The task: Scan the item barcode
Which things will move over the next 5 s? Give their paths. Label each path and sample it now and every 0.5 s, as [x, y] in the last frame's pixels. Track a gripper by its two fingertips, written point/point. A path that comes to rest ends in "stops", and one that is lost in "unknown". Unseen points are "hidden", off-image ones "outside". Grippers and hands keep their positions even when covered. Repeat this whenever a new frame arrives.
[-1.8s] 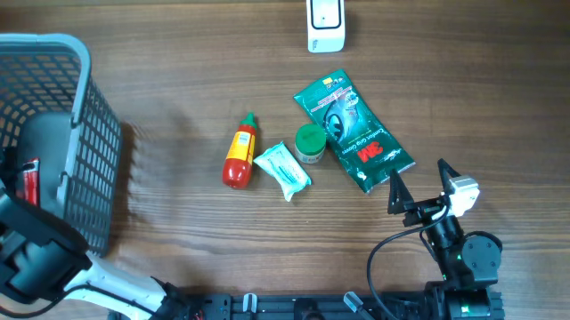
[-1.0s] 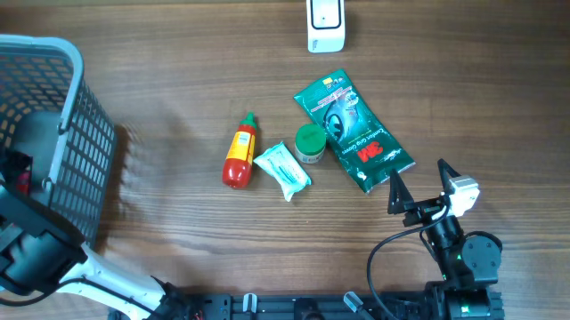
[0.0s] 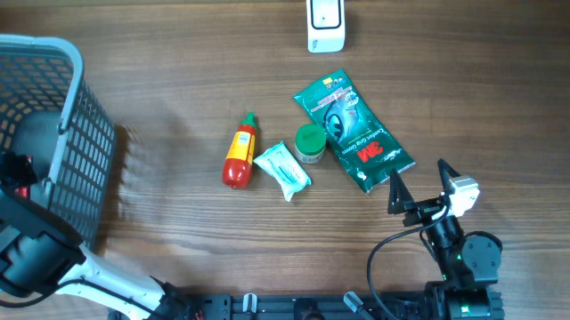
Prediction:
small pink and white packet: hidden hidden hidden hidden [49, 82] [185, 92] [263, 126] [284, 147] [292, 146] stops
robot's left gripper: outside/[25, 186] outside/[26, 184] [19, 195]/[20, 194] outside [10, 86]/[12, 86] [208, 83]/[209, 84] [281, 115]/[282, 115] [293, 144]/[300, 147] [276, 132]/[314, 148] [197, 82]/[253, 97] [42, 111]/[104, 83]

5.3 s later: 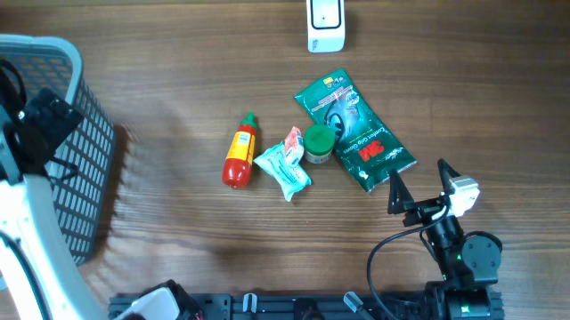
red stick sachet: hidden hidden [36, 186] [38, 187] [36, 164] [34, 135] [183, 105] [255, 124] [270, 141] [270, 137] [267, 131]
robot's left gripper: [17, 157]/[60, 114] outside/[27, 142] [25, 201]/[56, 166] [31, 193]/[54, 166] [42, 177]/[42, 177] [16, 121]/[16, 121] [181, 98]/[181, 98] [257, 118]/[257, 118] [272, 138]/[272, 138] [271, 112]/[272, 112] [246, 139]/[283, 126]

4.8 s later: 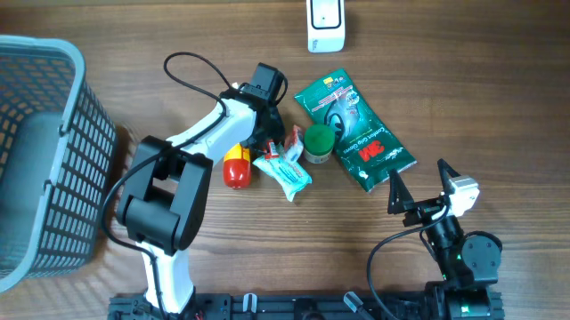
robot's left gripper: [255, 136]/[275, 129] [239, 114]/[281, 100] [169, 163]/[224, 153] [147, 220]/[201, 207] stops
robot's right gripper: [393, 170]/[437, 160] [393, 170]/[437, 160] [393, 170]/[437, 160] [393, 170]/[437, 160] [393, 170]/[437, 160] [391, 170]/[429, 163] [370, 186]/[393, 175] [363, 137]/[401, 142] [314, 127]/[353, 129] [300, 136]/[340, 134] [311, 157]/[342, 164]

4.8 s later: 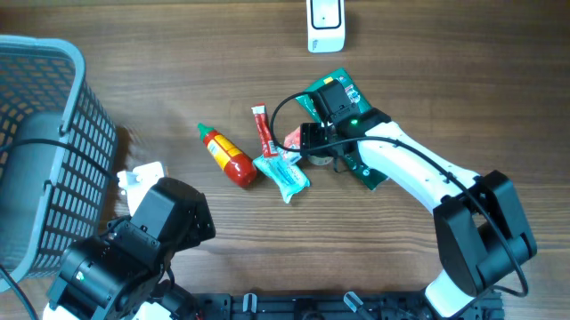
small jar with green lid: [320, 147] [326, 149] [330, 151] [330, 151] [329, 149] [322, 136] [315, 123] [318, 121] [322, 123] hidden [332, 16]
small pink and white packet: [292, 145] [297, 152] [301, 157] stops
robot's right gripper: [305, 143]/[336, 143] [313, 160]/[348, 173] [304, 129]/[345, 119] [315, 151]/[345, 145] [325, 156]/[351, 155] [305, 129]/[325, 146] [294, 113]/[305, 146] [298, 105]/[312, 133] [309, 110]/[330, 120] [326, 27]/[351, 32] [315, 5]/[339, 6]

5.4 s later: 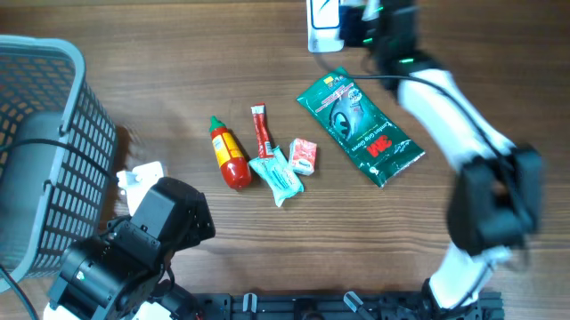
light teal wipes packet: [277, 177] [277, 177] [277, 177] [277, 177] [277, 177] [277, 177] [277, 177] [277, 177] [277, 177] [273, 177] [259, 178]
small jar with green lid: hidden [505, 106] [555, 145] hidden hidden hidden [564, 156] stops
small pink and white packet: [302, 156] [302, 156] [302, 156] [302, 156] [302, 157] [303, 157] [303, 158] [304, 159] [302, 157] [291, 152] hidden
robot's right gripper: [348, 8]/[375, 10] [500, 94]/[526, 111] [566, 140]/outside [544, 53]/outside [311, 121]/[348, 127] [289, 147]/[313, 147] [294, 148]/[310, 148] [303, 153]/[303, 153] [324, 163]/[324, 163] [284, 165]/[284, 165] [266, 136]/[290, 141]

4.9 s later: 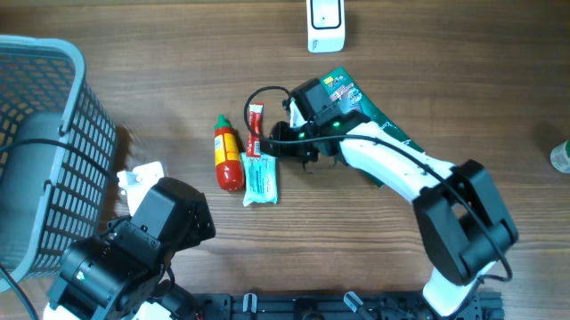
small pink and white packet: hidden hidden [286, 145] [298, 143] [311, 162] [322, 189] [333, 171] [350, 68] [320, 14] [326, 9] hidden
robot's right gripper: [262, 147]/[278, 151] [296, 122]/[314, 125] [291, 134]/[305, 136] [297, 146]/[297, 147] [327, 168]/[327, 169] [339, 195]/[340, 196] [346, 188]/[347, 189] [360, 64]/[361, 65] [332, 17]/[333, 17] [354, 9]/[355, 9] [539, 73]/[540, 73]

